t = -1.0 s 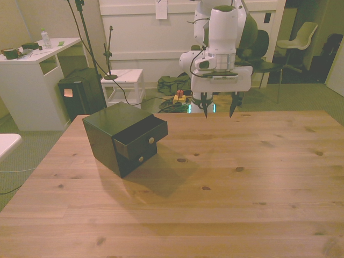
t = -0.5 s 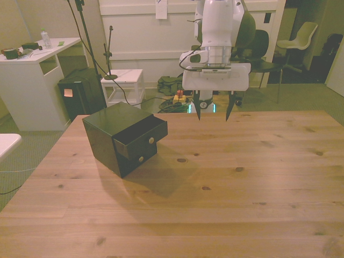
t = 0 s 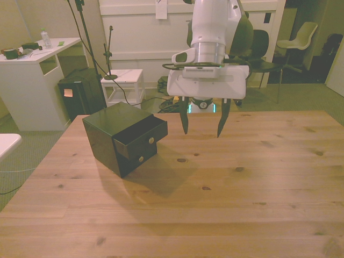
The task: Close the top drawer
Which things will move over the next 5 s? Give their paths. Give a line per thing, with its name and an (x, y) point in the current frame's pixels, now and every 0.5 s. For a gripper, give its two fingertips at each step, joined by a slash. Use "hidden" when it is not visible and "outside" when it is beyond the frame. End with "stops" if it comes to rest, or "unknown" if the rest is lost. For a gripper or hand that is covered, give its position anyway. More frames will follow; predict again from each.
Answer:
gripper: (188, 131)/(217, 134) (158, 132)/(185, 138) (152, 131)/(177, 138) (146, 131)/(161, 136) (153, 135)/(157, 137) (163, 138)/(163, 138) (162, 129)/(162, 129) (160, 129)/(160, 129) (153, 132)/(153, 132) (149, 131)/(149, 131) (146, 128)/(146, 128)

